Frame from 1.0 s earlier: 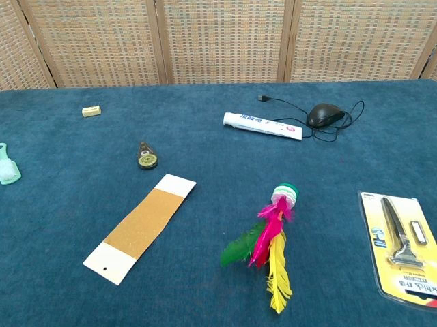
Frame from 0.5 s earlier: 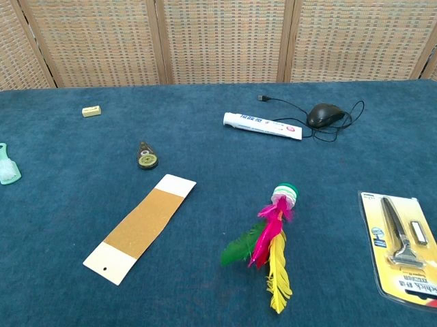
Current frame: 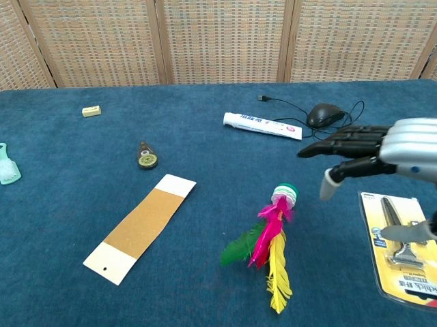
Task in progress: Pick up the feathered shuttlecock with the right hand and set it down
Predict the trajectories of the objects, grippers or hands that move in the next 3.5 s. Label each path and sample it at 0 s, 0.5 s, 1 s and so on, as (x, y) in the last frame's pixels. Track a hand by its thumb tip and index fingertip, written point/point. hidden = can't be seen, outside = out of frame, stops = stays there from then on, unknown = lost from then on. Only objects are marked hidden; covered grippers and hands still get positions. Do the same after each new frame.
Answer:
colorful feathered shuttlecock: (269, 243) (269, 243) (269, 243) (272, 243) (258, 231) (248, 176) (274, 169) (294, 173)
right robot hand: (382, 233)/(324, 198) (313, 253)/(264, 228) (289, 251)/(263, 237) (279, 245)/(276, 241) (254, 212)/(254, 210) (257, 155)/(258, 146) (294, 159)/(287, 140) (364, 153)/(336, 78)

